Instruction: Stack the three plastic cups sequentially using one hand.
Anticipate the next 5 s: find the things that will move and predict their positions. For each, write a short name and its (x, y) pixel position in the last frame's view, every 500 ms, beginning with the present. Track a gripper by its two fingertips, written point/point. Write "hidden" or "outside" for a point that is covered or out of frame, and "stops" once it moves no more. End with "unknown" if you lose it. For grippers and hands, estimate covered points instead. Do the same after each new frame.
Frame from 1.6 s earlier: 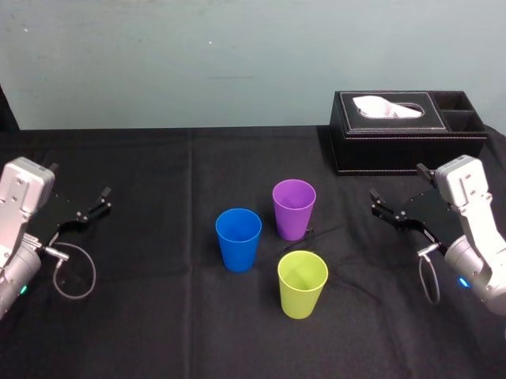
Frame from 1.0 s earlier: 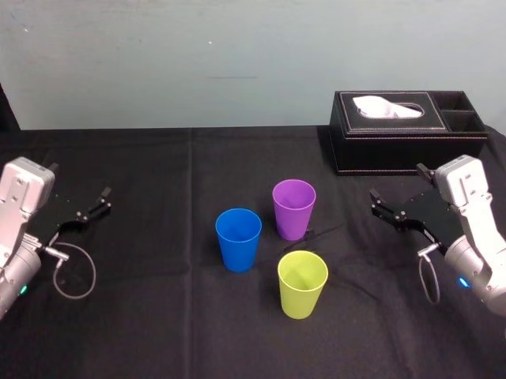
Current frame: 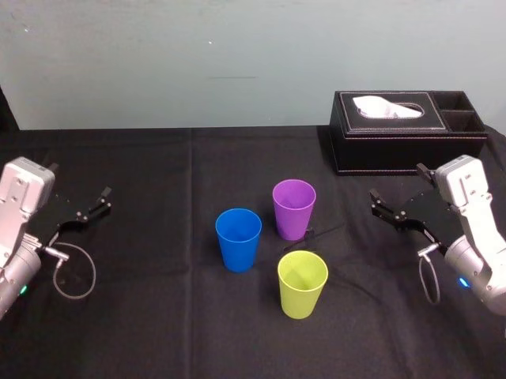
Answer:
robot's right gripper: (371, 188)/(414, 165) (373, 187)/(417, 165) (378, 191)/(422, 165) (383, 204)/(425, 172) (379, 240)/(418, 203) (365, 277)/(400, 237) (342, 301)/(375, 259) (328, 311)/(361, 269) (318, 313)/(349, 271) (307, 312)/(339, 271) (300, 305)/(332, 265)

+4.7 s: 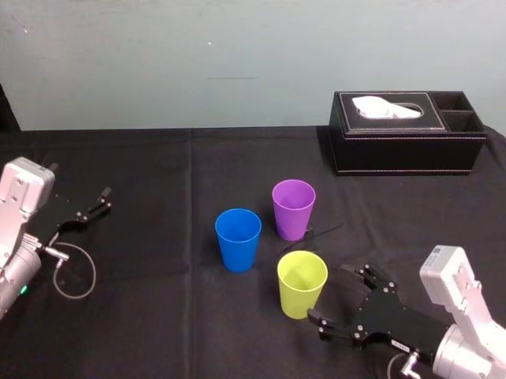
lime green plastic cup: (302, 283) (302, 283) (302, 283) (302, 283) (300, 282) (299, 282) (299, 282) (301, 279) (303, 275) (308, 260) (306, 226)
robot's right gripper: (305, 308)/(337, 268) (298, 303)/(331, 264) (293, 301)/(326, 263) (289, 295)/(322, 260) (283, 291)/(317, 257) (276, 289)/(310, 255) (273, 289)/(307, 255) (277, 284)/(303, 259) (278, 284)/(303, 258) (289, 263)/(315, 237) (286, 228)/(313, 200)

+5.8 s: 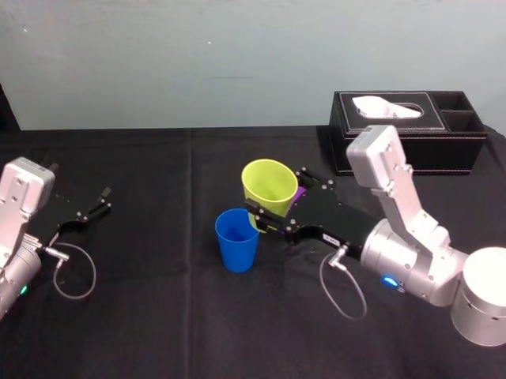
lime green plastic cup: (268, 194) (255, 197) (246, 198) (241, 199) (238, 200) (238, 203) (237, 205) (237, 216) (238, 233) stops
robot's right gripper: (244, 198)/(272, 170) (229, 199)/(257, 172) (225, 201)/(252, 175) (219, 201)/(247, 175) (214, 204)/(242, 177) (214, 206)/(240, 180) (214, 209)/(241, 183) (216, 209)/(242, 183) (212, 214)/(248, 179) (211, 214)/(248, 179) (249, 196)/(288, 162)

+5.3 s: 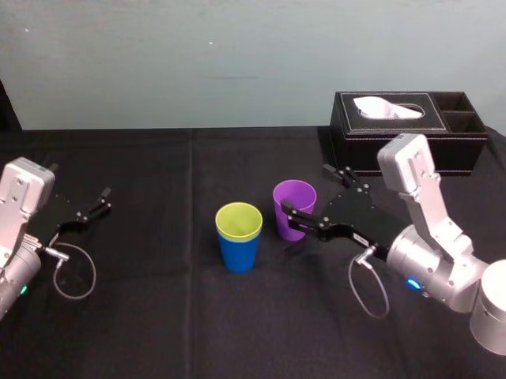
robot's right gripper: (281, 199)/(321, 168) (293, 225)/(332, 198) (291, 238)/(328, 212) (289, 236)/(326, 210) (283, 229)/(321, 205) (279, 225)/(316, 202) (276, 221)/(312, 198) (274, 215)/(311, 192) (273, 214)/(310, 192) (275, 213)/(308, 192) (278, 210)/(305, 194)

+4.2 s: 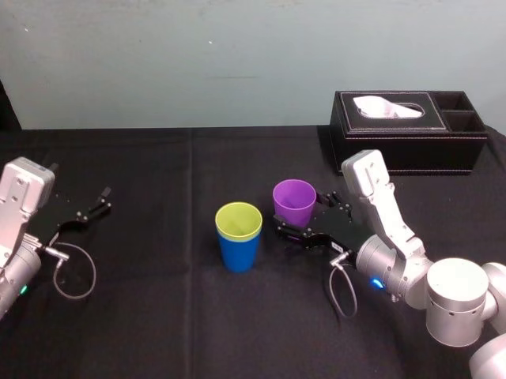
purple plastic cup: (293, 208) (292, 208) (291, 208) (292, 206) (304, 191) (303, 178) (286, 171) (265, 174) (246, 182) (243, 187) (241, 191)
robot's right gripper: (273, 214)/(311, 191) (278, 211)/(305, 194) (278, 210)/(305, 194) (279, 209)/(306, 193) (291, 193)/(318, 177) (292, 179)/(320, 162) (274, 173)/(302, 154) (245, 179)/(273, 157) (232, 188)/(260, 165) (229, 193)/(257, 170) (228, 197)/(256, 174)

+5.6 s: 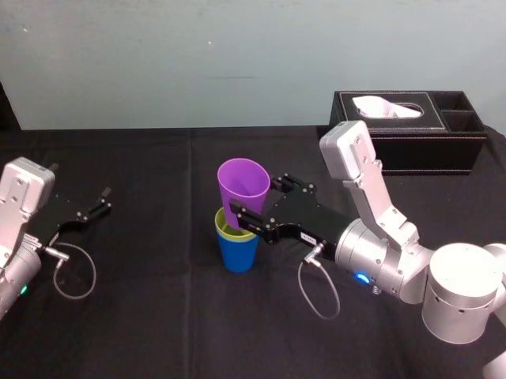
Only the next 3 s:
purple plastic cup: (243, 193) (240, 194) (239, 203) (238, 227) stops
robot's right gripper: (229, 198)/(257, 176) (226, 200)/(254, 177) (225, 201)/(255, 177) (222, 205)/(260, 173) (227, 202)/(266, 171) (293, 189)/(334, 163) (292, 189)/(334, 163)

